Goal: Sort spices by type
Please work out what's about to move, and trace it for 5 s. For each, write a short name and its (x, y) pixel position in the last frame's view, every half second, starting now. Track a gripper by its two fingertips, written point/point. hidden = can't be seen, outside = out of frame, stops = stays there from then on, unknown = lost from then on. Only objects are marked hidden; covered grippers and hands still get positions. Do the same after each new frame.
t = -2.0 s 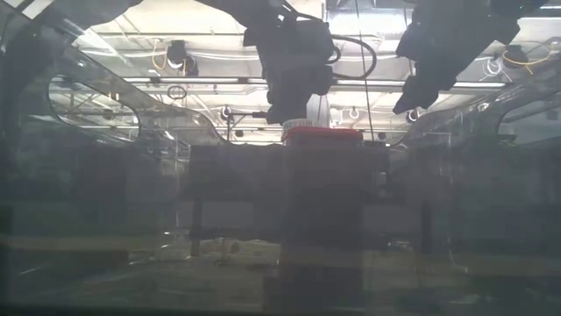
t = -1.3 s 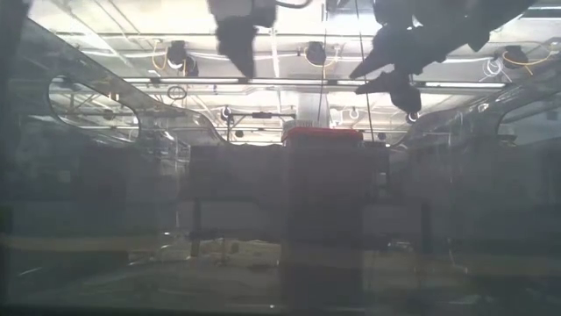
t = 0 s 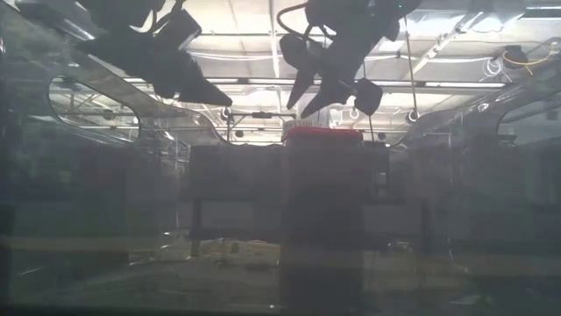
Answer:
right gripper: (288, 109)/(300, 118) (305, 120)/(321, 125) (305, 121)/(322, 126) (304, 130)/(321, 134) (303, 138)/(320, 141) (301, 115)/(316, 121) (287, 119)/(306, 122) (292, 112)/(309, 117) (288, 105)/(303, 111) (285, 107)/(299, 114) (283, 120)/(298, 125)

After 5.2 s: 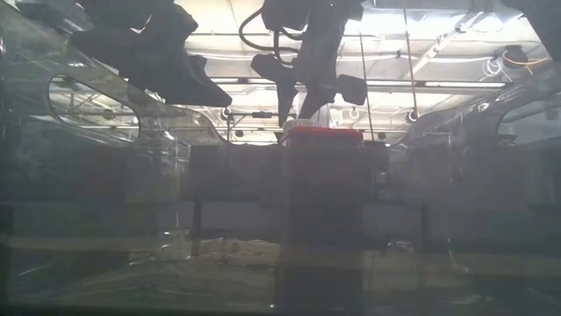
small spice jar: hidden hidden hidden hidden hidden (404, 111) (456, 115) (479, 152) (476, 176) (472, 189) (471, 191)
left gripper: (227, 107)/(231, 101) (227, 107)/(231, 101) (227, 108)/(231, 101) (227, 108)/(231, 102) (228, 107)/(232, 101) (230, 101)/(234, 95) (233, 95)/(236, 89) stops
right gripper: (280, 127)/(297, 131) (291, 132)/(307, 135) (292, 137)/(309, 140) (295, 136)/(309, 139) (318, 121)/(323, 123) (397, 93)/(407, 95) (452, 95)/(462, 97) (473, 129)/(484, 130) (469, 152)/(482, 154) (462, 164)/(478, 166) (447, 139)/(462, 142)

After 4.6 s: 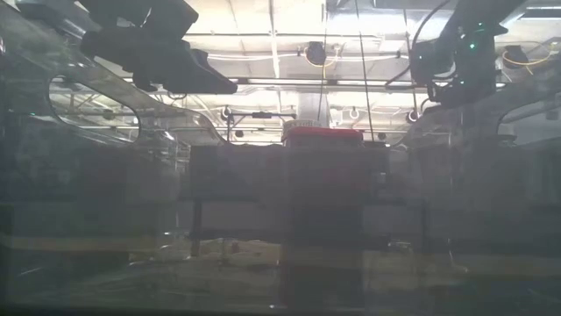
left gripper: (234, 93)/(238, 87) (234, 94)/(237, 88) (233, 95)/(237, 89) (225, 94)/(229, 88) (180, 88)/(186, 82) (124, 77)/(137, 68) (101, 94)/(135, 89) (79, 123)/(120, 123) (82, 132)/(120, 140) (92, 137)/(134, 147) (82, 135)/(128, 144)
right gripper: (461, 167)/(478, 169) (443, 132)/(459, 135) (425, 97)/(439, 102) (371, 62)/(379, 69) (341, 49)/(345, 57) (325, 64)/(326, 75) (331, 58)/(332, 70) (336, 36)/(336, 47) (340, 44)/(341, 56) (343, 54)/(344, 63) (343, 56)/(344, 65)

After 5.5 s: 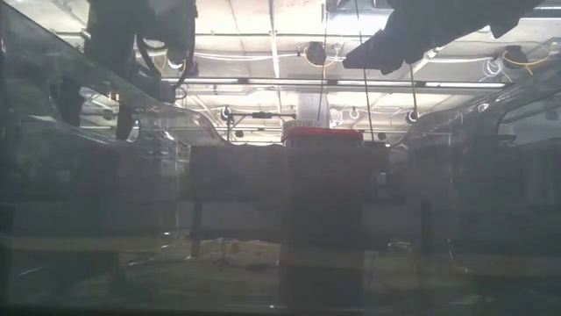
smoked paprika tin: (102, 198) (102, 198) (102, 198) (103, 197) (104, 195) (219, 97) (266, 53) (274, 61) (277, 65) stops
left gripper: (72, 133)/(122, 140) (74, 147)/(118, 156) (82, 158)/(118, 164) (87, 160)/(117, 165) (92, 161)/(116, 164) (201, 84)/(223, 83) (245, 42)/(261, 39) (251, 50)/(267, 49) (253, 54)/(269, 53) (253, 55)/(268, 55) (245, 55)/(265, 57)
right gripper: (344, 59)/(345, 68) (344, 59)/(345, 68) (344, 63)/(346, 71) (345, 65)/(346, 73) (345, 65)/(346, 73) (344, 70)/(345, 77) (330, 33)/(327, 49) (300, 30)/(296, 44) (285, 31)/(281, 43) (282, 35)/(277, 46) (282, 40)/(277, 50)

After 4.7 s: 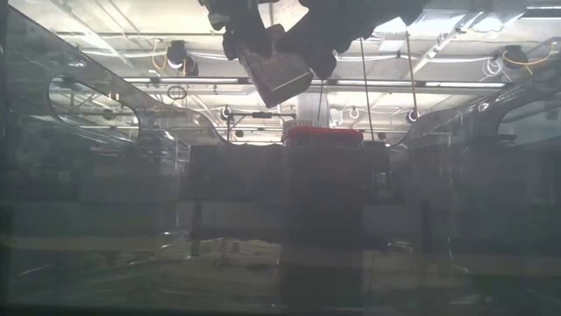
smoked paprika tin: (276, 67) (279, 72) (296, 29) (315, 15) (283, 17) (238, 40) (239, 80) (256, 115) (259, 121) (251, 139) (249, 143)
left gripper: (252, 55)/(268, 55) (240, 55)/(262, 58) (213, 36)/(209, 12) (221, 28)/(212, 4) (224, 27)/(213, 0) (224, 28)/(213, 0) stops
right gripper: (280, 37)/(275, 47) (283, 42)/(278, 53) (300, 0)/(296, 9) (320, 0)/(315, 3) (297, 0)/(292, 0) (272, 4)/(269, 0) (279, 25)/(281, 20) (289, 38)/(296, 36) (290, 38)/(303, 35) (284, 36)/(304, 14) (267, 24)/(298, 13)

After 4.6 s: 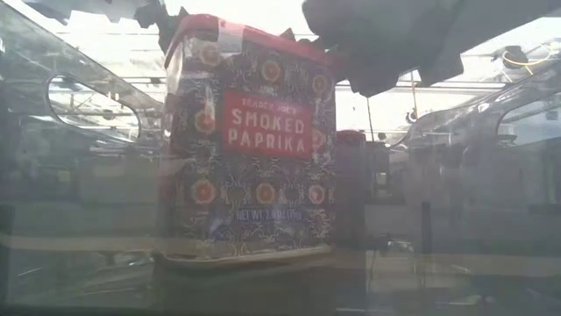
smoked paprika tin: (249, 143) (249, 143) (249, 143) (249, 143) (248, 145) (262, 126) (374, 74) (485, 91) (497, 121) (503, 136) (508, 147)
translucent gray plastic bin: (285, 180) (285, 180) (285, 180) (285, 180) (285, 180) (285, 180) (285, 180) (287, 180) (293, 179) (298, 179) (302, 178)
right gripper: (282, 35)/(304, 9) (263, 21)/(296, 14) (244, 7)/(288, 20) (230, 29)/(280, 44) (237, 75)/(259, 87) (251, 63)/(273, 75) (349, 20)/(382, 20) (442, 27)/(483, 18) (450, 52)/(486, 50) (445, 49)/(499, 38) (438, 39)/(514, 14)

